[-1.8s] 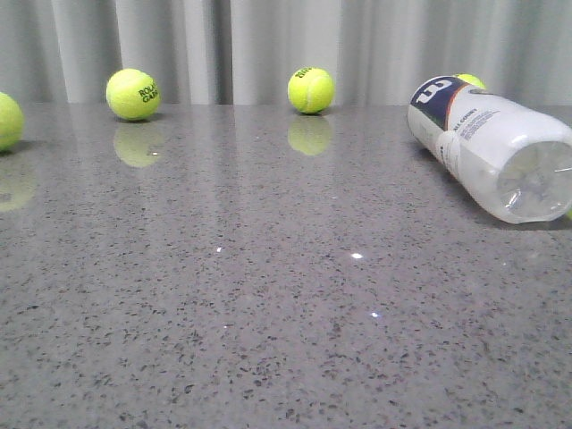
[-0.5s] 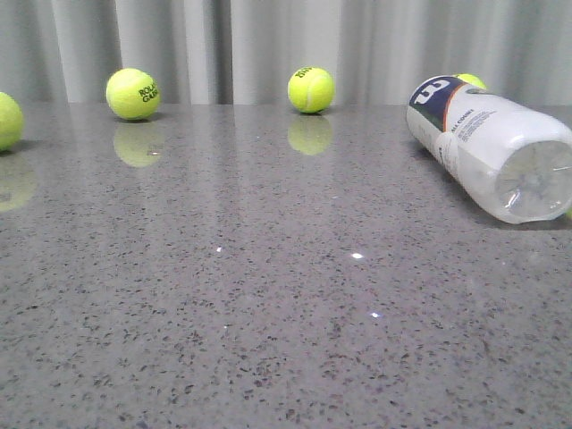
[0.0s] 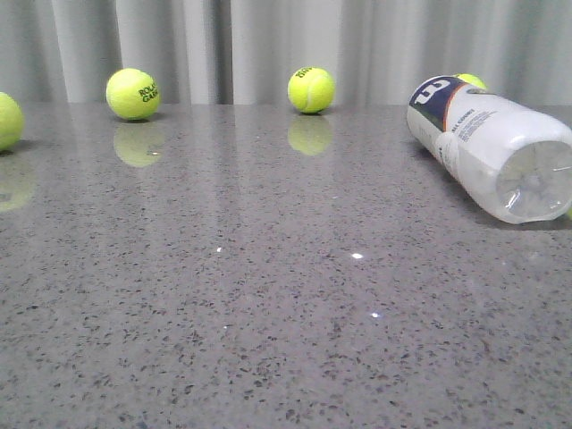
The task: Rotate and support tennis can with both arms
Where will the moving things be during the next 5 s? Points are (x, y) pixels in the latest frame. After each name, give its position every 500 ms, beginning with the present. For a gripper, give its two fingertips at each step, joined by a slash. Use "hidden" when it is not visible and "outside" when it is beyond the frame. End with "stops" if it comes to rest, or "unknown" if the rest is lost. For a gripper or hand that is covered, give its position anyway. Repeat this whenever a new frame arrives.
white and blue tennis can: (490, 146) (490, 146) (492, 145) (497, 143) (489, 72) (383, 49) (319, 120) (307, 140) (306, 143) (305, 145) (304, 147)
robot's right gripper: outside outside (507, 120)/outside (490, 162)/(548, 170) (492, 95)/(544, 102) (394, 76)/(406, 50) (340, 187)/(330, 150) (340, 189)/(330, 151) (341, 193)/(329, 149) (343, 187)/(330, 143) (352, 182)/(336, 138)

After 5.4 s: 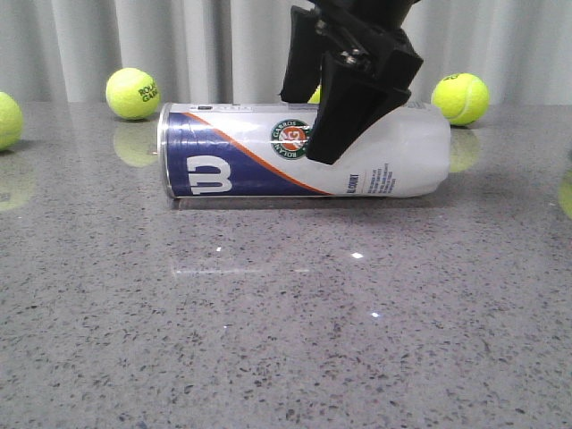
robot's right gripper: (356, 186)/(339, 142) (360, 48)/(376, 19) outside outside outside outside outside stops

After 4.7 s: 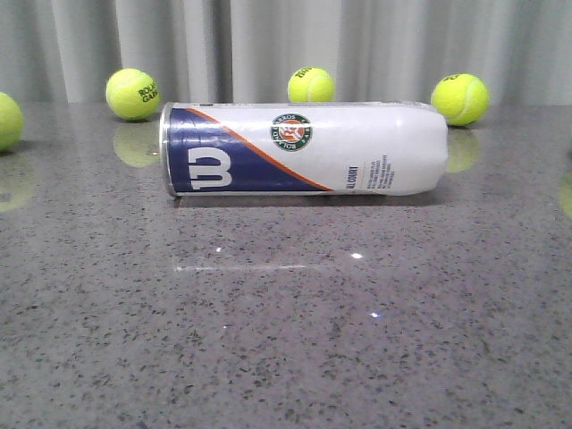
white and blue tennis can: (304, 149) (304, 149) (304, 149) (304, 149) (304, 149) (297, 136) (261, 72) (45, 34) (4, 113) (7, 129) hidden
robot's left gripper: outside outside (33, 70)/(88, 22) (154, 144)/(189, 90) (217, 148)/(248, 95) (256, 142)/(260, 134) (223, 35)/(224, 32) outside outside outside outside

